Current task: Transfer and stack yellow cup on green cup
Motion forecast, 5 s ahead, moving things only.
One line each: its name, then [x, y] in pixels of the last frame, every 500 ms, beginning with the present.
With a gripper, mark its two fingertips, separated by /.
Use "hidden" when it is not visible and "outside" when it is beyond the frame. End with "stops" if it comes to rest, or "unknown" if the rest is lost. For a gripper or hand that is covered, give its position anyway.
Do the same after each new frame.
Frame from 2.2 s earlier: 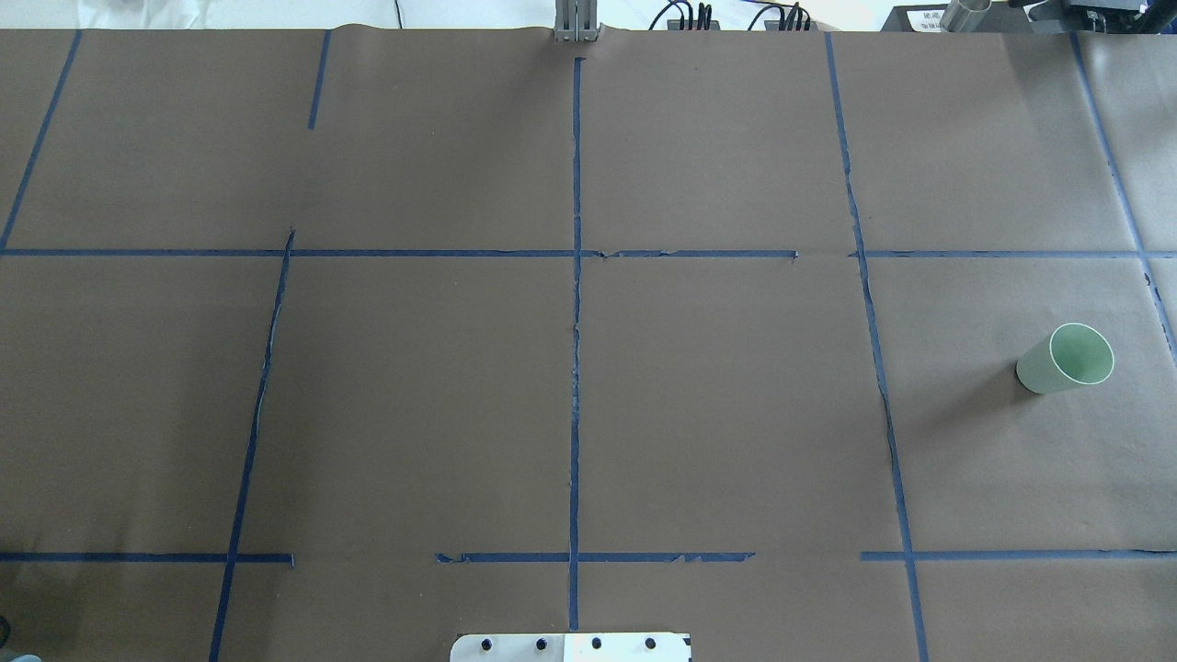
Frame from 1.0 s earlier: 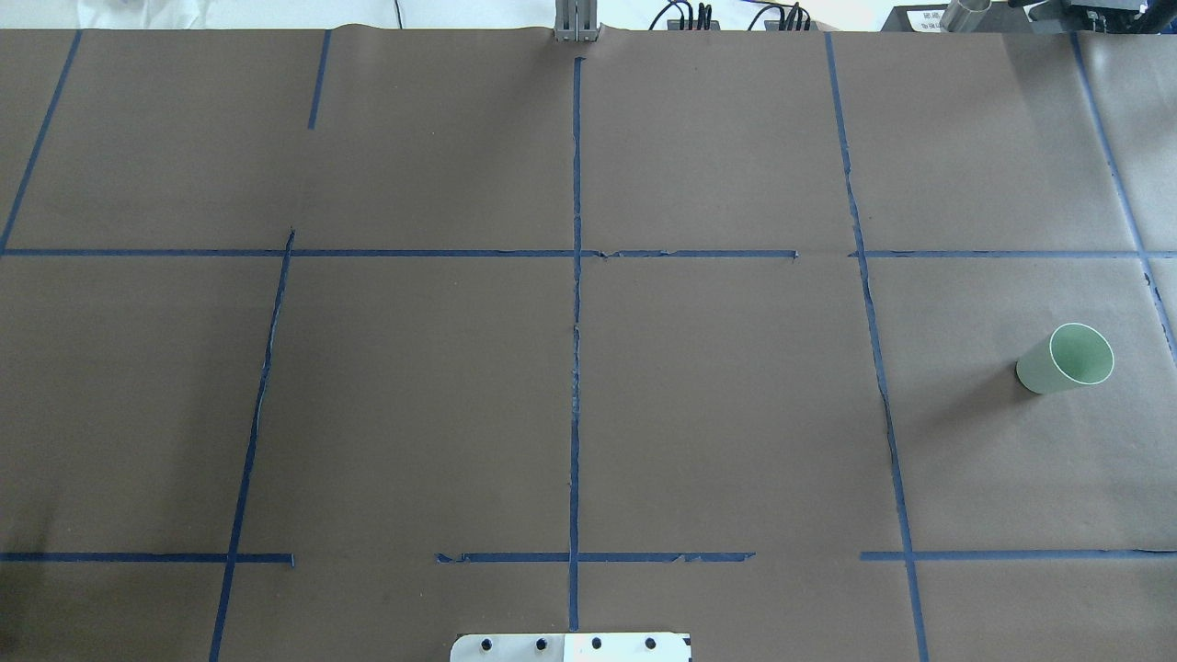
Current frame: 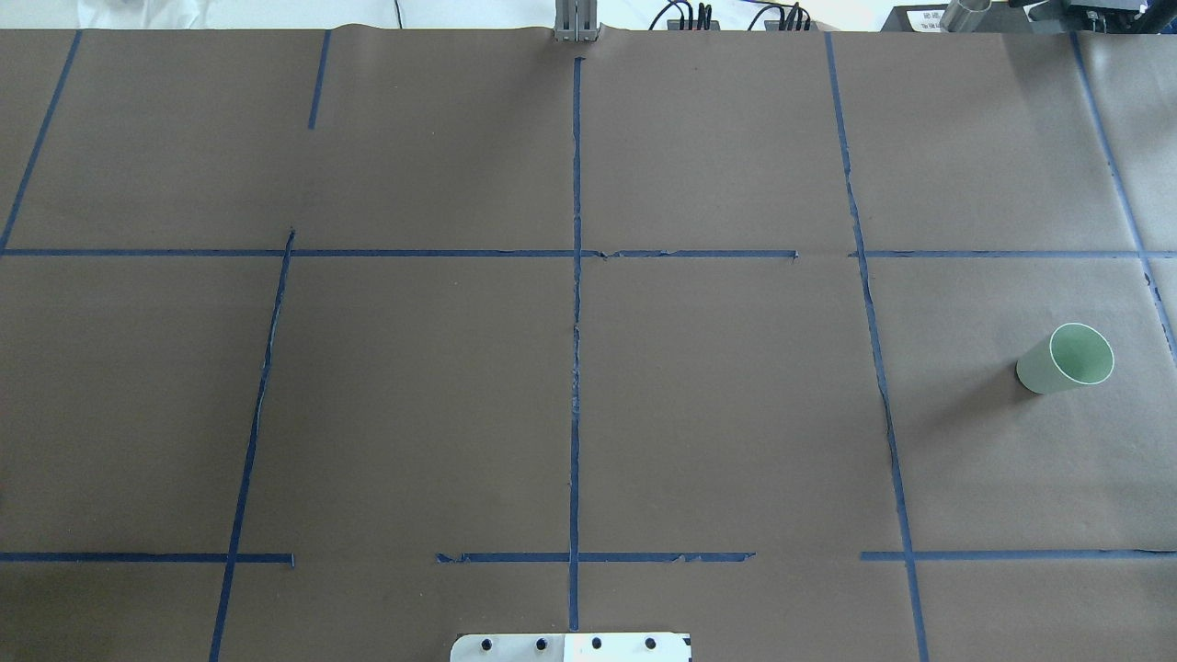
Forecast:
yellow cup: hidden hidden hidden hidden hidden hidden [221, 5] [381, 50] [450, 82] [514, 113] [552, 141]
robot's left gripper: outside outside outside outside outside outside outside [371, 49]/[430, 61] [453, 88]/[513, 91] [499, 122]/[560, 123] [528, 140]/[587, 140]
robot's right gripper: outside outside outside outside outside outside outside outside [1143, 223]/outside [1008, 144]/[1083, 143] [884, 119]/[966, 123]

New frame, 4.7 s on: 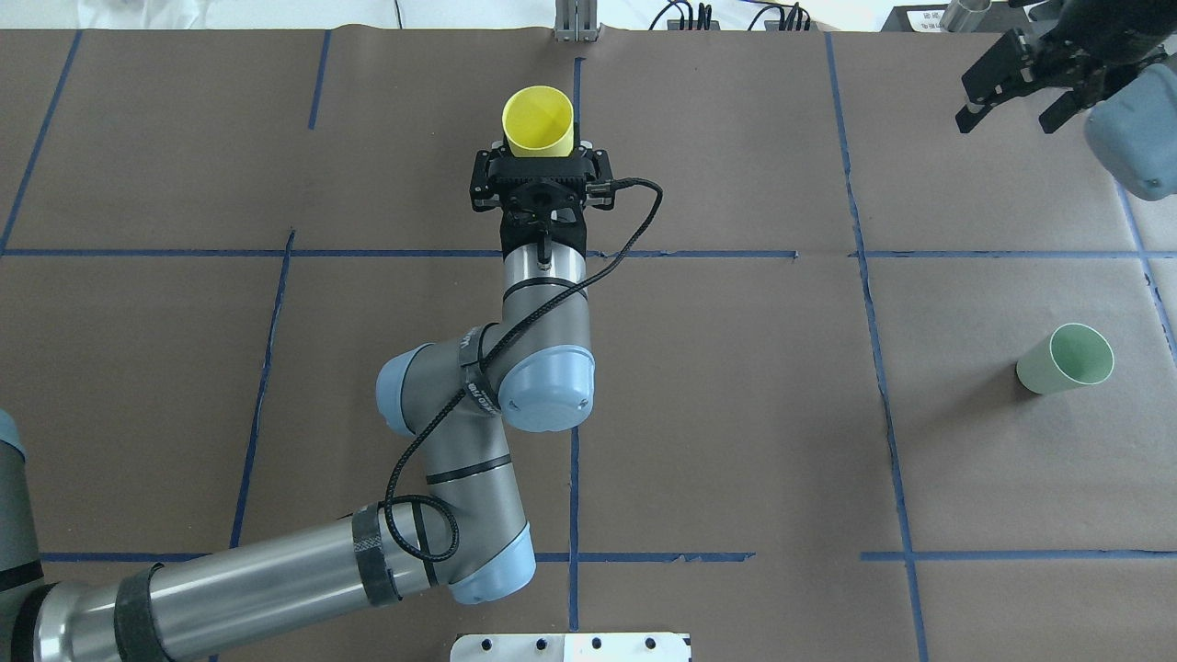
yellow cup: [539, 125] [561, 151] stops
robot's left gripper: [512, 128]/[571, 128] [532, 149]/[591, 149] stops
robot's right gripper: [964, 128]/[1042, 128] [824, 115]/[907, 121] [679, 71]/[767, 80] [584, 71]/[672, 73] [576, 120]/[654, 116] [576, 139]/[643, 133] [568, 147]/[626, 143] [571, 150]/[621, 147] [573, 150]/[617, 148] stops

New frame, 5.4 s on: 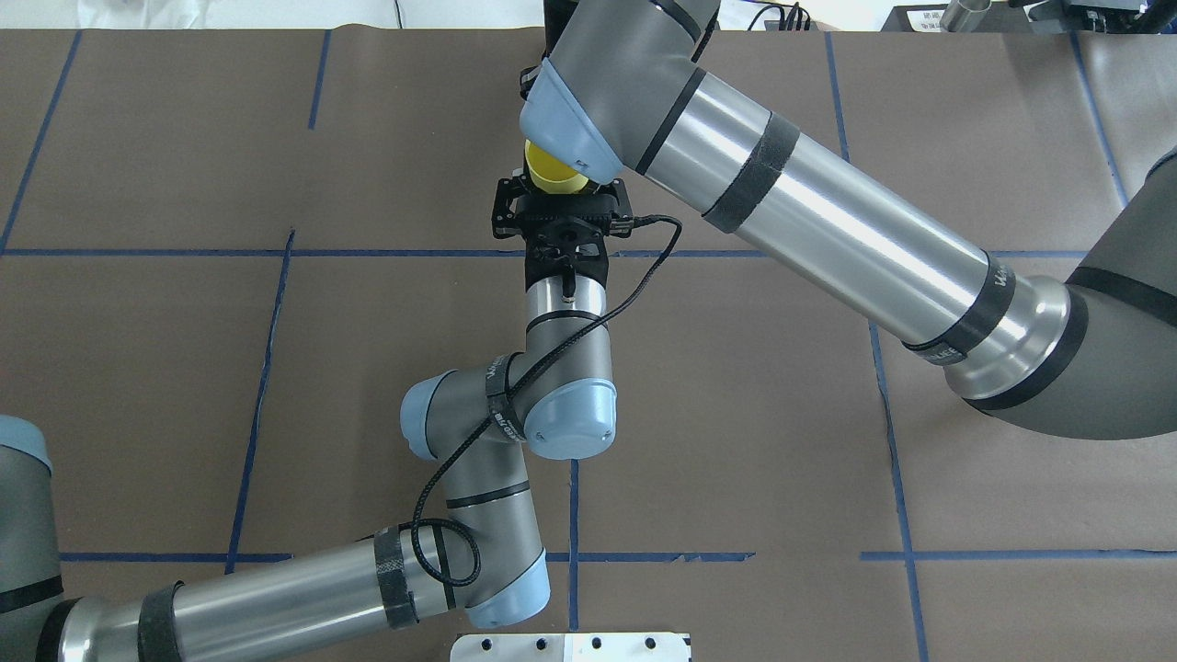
yellow cup: [557, 156] [551, 155] [538, 84] [571, 18] [664, 8] [803, 54] [926, 142] [1040, 256] [1104, 328] [1112, 341] [1111, 339]
robot's left gripper: [531, 155]/[588, 155] [524, 157]/[591, 159] [513, 163]/[590, 166] [493, 152]/[570, 155] [433, 88]/[512, 93] [363, 43]/[443, 60] [305, 74]/[379, 91] [267, 132]/[346, 144] [232, 174]/[318, 184] stops
robot's right gripper: [587, 152]/[598, 151] [588, 148]/[590, 148] [578, 90]/[581, 90] outside outside [855, 46]/[857, 46] [968, 135]/[971, 135] [1077, 247]/[1079, 247] [1143, 318]/[1145, 317] [1147, 334]/[1149, 333] [1147, 332]/[1149, 331]

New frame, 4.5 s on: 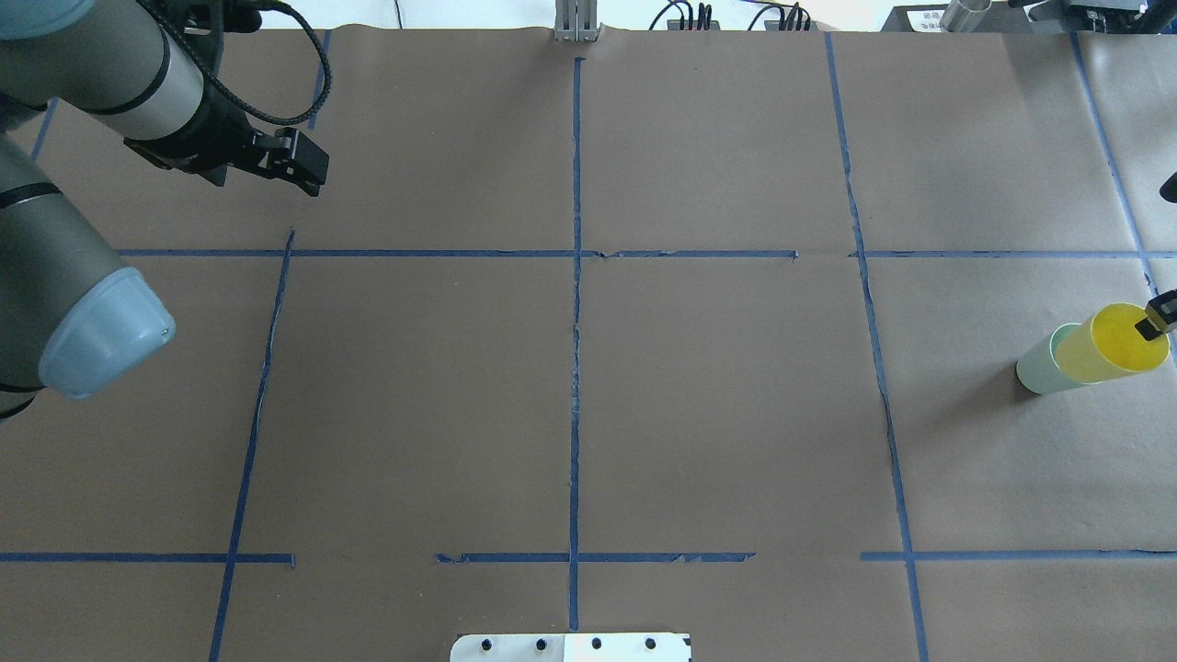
yellow cup: [1113, 342] [1111, 338] [1113, 333] [1114, 333] [1100, 341] [1085, 350] stops
robot's left gripper: [228, 178]/[314, 188] [229, 179]/[315, 188] [229, 178]/[316, 187] [229, 178]/[316, 187] [229, 178]/[316, 186] [230, 177]/[316, 186] [228, 179]/[314, 189] [164, 173]/[247, 196] outside/[2, 216] outside outside
robot's right gripper: [1148, 334]/[1150, 333] [1147, 331]/[1149, 330] [1149, 324]/[1151, 323] [1151, 325]/[1153, 324] [1150, 324]/[1152, 323] [1143, 323]/[1158, 318] [1150, 317]/outside outside outside stops

